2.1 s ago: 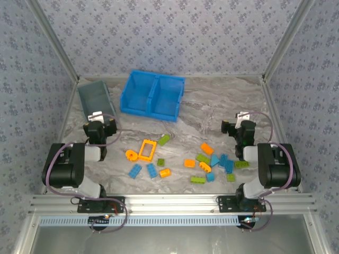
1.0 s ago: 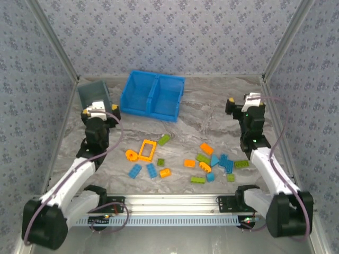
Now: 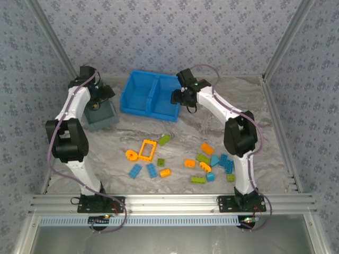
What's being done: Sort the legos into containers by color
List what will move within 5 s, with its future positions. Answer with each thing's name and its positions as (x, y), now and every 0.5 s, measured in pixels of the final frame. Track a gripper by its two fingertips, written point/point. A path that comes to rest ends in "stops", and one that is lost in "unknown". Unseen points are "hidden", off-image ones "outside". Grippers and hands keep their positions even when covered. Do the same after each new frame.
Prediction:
grey bin: (99, 105) (99, 105) (106, 105) (118, 105) (129, 106) (130, 105) (132, 105) (140, 103) (150, 101) stops
blue double bin: (153, 96) (156, 98) (163, 99) (171, 96) (175, 95) (176, 97) (177, 98) (185, 100) (195, 102) stops
robot's left gripper: (97, 105)/(111, 96) (99, 98)/(114, 90) (118, 100)/(132, 94) (135, 109)/(149, 104) (142, 110)/(157, 107) (132, 96)/(147, 93) (140, 93)/(155, 91) (152, 95)/(167, 92) (164, 92)/(179, 90) (163, 91)/(179, 89) (150, 85)/(168, 81)
robot's right gripper: (175, 101)/(186, 103) (182, 103)/(186, 103) (190, 102)/(193, 102) (197, 99)/(200, 100) (201, 99)/(203, 99) (202, 100)/(204, 99) (201, 100)/(203, 99) (211, 103)/(213, 103) (222, 107)/(224, 108) (220, 102)/(229, 102) (218, 86)/(229, 87)

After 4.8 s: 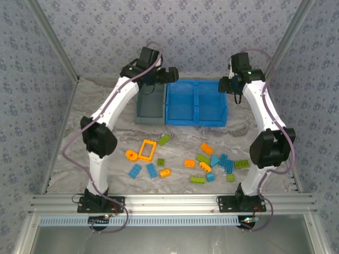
blue rectangular brick: (135, 171) (135, 171) (135, 171) hidden (137, 171) hidden (148, 108) (146, 112) stops
robot's left gripper: (158, 80)/(175, 76) (142, 115)/(158, 113) (125, 171)/(141, 170) (128, 172)/(141, 173) (134, 171)/(140, 171) (140, 132)/(146, 131) (144, 109)/(150, 108) (142, 105)/(154, 104) (123, 124)/(137, 121) (115, 149)/(127, 146) (116, 150)/(129, 147)
robot's right gripper: (222, 88)/(233, 89) (204, 106)/(216, 106) (174, 171)/(185, 164) (167, 168)/(178, 162) (166, 169)/(178, 163) (173, 150)/(186, 145) (184, 132)/(198, 130) (191, 139)/(204, 139) (159, 152)/(168, 151) (152, 151)/(158, 151) (148, 149)/(154, 149)

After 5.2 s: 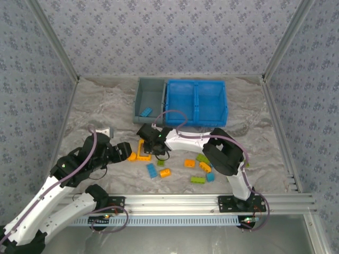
orange window frame piece: (145, 150) (155, 139) (206, 109) (208, 100) (205, 103) stops
robot's left gripper: (117, 151)/(129, 147) (125, 148)/(137, 145) (170, 132)/(185, 134) (186, 124)/(201, 127) (184, 126)/(199, 130) (164, 128)/(178, 132) (156, 136)/(169, 143) (160, 138)/(168, 143) (162, 140)/(168, 143) (165, 138)/(169, 140) (177, 103)/(182, 105)
robot's right gripper: (149, 149)/(153, 150) (161, 137)/(163, 137) (222, 105)/(223, 106) (213, 99)/(214, 99) (207, 101)/(212, 101) (210, 91)/(218, 91) (201, 135)/(212, 134) (199, 142)/(210, 141) (197, 140)/(208, 140) (197, 135)/(208, 135) (198, 126)/(210, 125)

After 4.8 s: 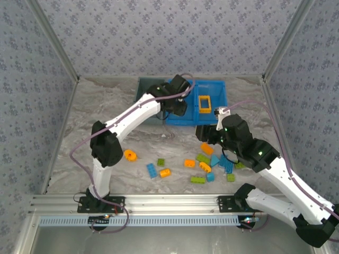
orange round piece: (130, 155) (130, 155) (130, 155) (130, 155) (130, 155) hidden hidden (207, 115) (207, 116) hidden (207, 117)
robot's left gripper: (175, 109)/(181, 111) (175, 109)/(184, 110) (179, 96)/(190, 95) (131, 132)/(144, 130) (85, 155)/(96, 148) (85, 157)/(97, 150) (120, 143)/(134, 140) (168, 139)/(182, 142) (169, 144)/(184, 147) (141, 169)/(156, 167) (143, 172)/(156, 167)
robot's right gripper: (198, 127)/(210, 127) (199, 125)/(211, 125) (206, 131)/(218, 131) (169, 156)/(182, 148) (126, 162)/(140, 149) (129, 158)/(135, 152) (161, 131)/(168, 128) (203, 114)/(211, 115) (201, 113)/(212, 115) (179, 133)/(190, 129) (182, 168)/(192, 161)

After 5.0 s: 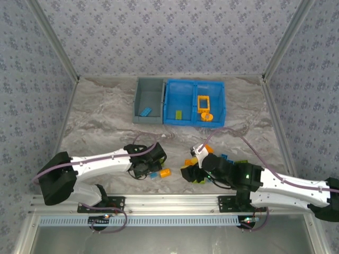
blue rectangular brick: (152, 170) (152, 170) hidden hidden (150, 110) (155, 113) stops
robot's left gripper: (143, 172)/(156, 167) (148, 173)/(156, 170) (146, 149)/(150, 148) (146, 109)/(150, 108) (145, 112)/(154, 111) (142, 105)/(154, 103) (132, 153)/(145, 155) (126, 156)/(139, 157) (128, 157)/(140, 158) (145, 153)/(157, 154) (172, 147)/(186, 152)
robot's right gripper: (182, 168)/(192, 161) (180, 168)/(191, 161) (179, 156)/(191, 150) (168, 135)/(183, 130) (171, 134)/(186, 130) (176, 142)/(190, 139) (158, 159)/(172, 159) (158, 162)/(168, 163) (162, 159)/(167, 159) (176, 116)/(181, 117) (172, 114)/(179, 115)

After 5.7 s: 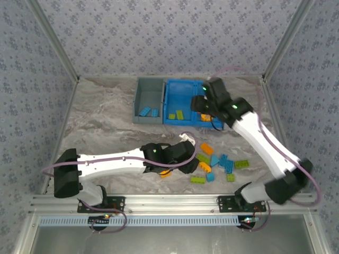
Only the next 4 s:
robot's left gripper: (182, 155)/(194, 162) (199, 160)/(211, 167) (211, 159)/(223, 166) (211, 155)/(219, 165) (211, 157)/(218, 167) (211, 159)/(217, 167) (212, 160)/(216, 166) (205, 145)/(210, 151) (157, 114)/(163, 115)
robot's right gripper: (195, 103)/(207, 105) (232, 135)/(246, 139) (245, 135)/(261, 140) (249, 134)/(265, 140) (248, 135)/(265, 141) (247, 135)/(264, 140) (245, 135)/(262, 141) (241, 130)/(257, 134) (193, 129)/(207, 128)

